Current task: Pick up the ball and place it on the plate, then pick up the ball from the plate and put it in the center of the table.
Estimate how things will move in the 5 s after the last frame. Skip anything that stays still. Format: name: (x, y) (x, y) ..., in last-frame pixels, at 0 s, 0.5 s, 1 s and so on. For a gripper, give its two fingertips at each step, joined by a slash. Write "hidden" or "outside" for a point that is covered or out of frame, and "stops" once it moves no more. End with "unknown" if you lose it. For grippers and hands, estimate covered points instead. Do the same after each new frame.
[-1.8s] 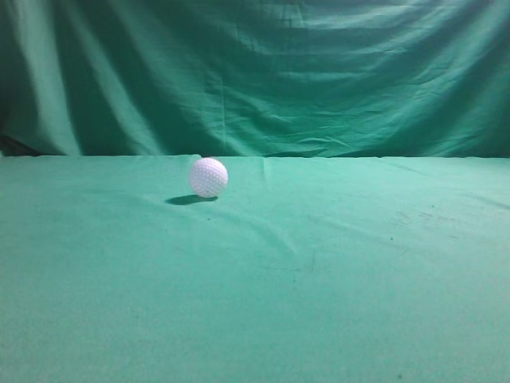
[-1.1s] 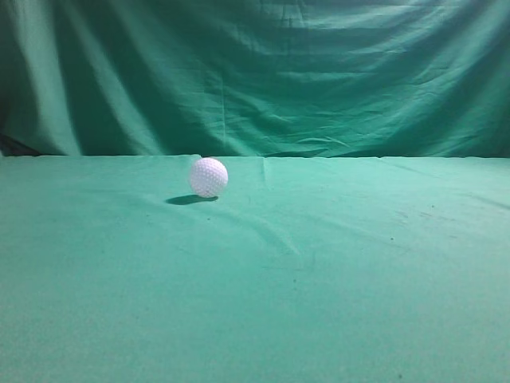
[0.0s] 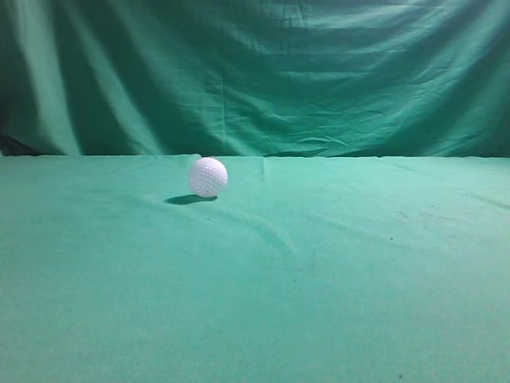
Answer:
white dimpled ball: (208, 177) (208, 177) (208, 177) (208, 177) (208, 177) (208, 177) (201, 176) (180, 145) (115, 65) hidden hidden
left gripper: outside outside outside (88, 98)/(104, 91) (139, 125)/(163, 119) (169, 160)/(213, 154) (178, 180)/(221, 176) (172, 155)/(202, 153) (105, 76)/(139, 77) outside outside

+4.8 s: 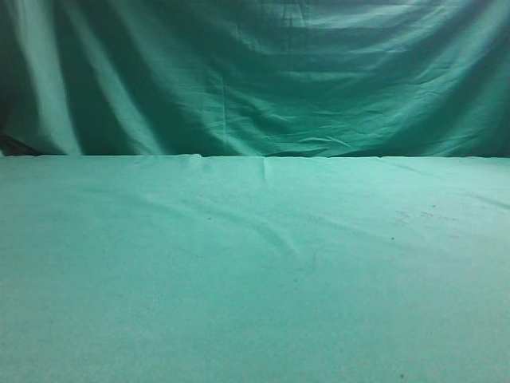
white dimpled ball: hidden hidden hidden hidden hidden hidden hidden (221, 211) (414, 220) (508, 217) hidden
right gripper: outside outside outside outside (485, 69)/(504, 74) (474, 66)/(495, 71) (481, 70)/(499, 74) (496, 77)/(508, 80) (492, 79)/(508, 82) outside outside

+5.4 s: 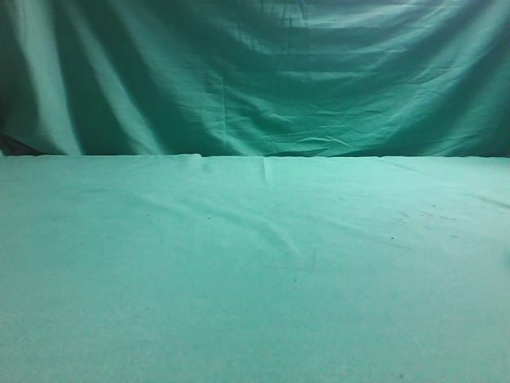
right gripper: outside outside outside outside outside (186, 192)/(229, 190) (170, 183)/(237, 179) outside outside outside outside

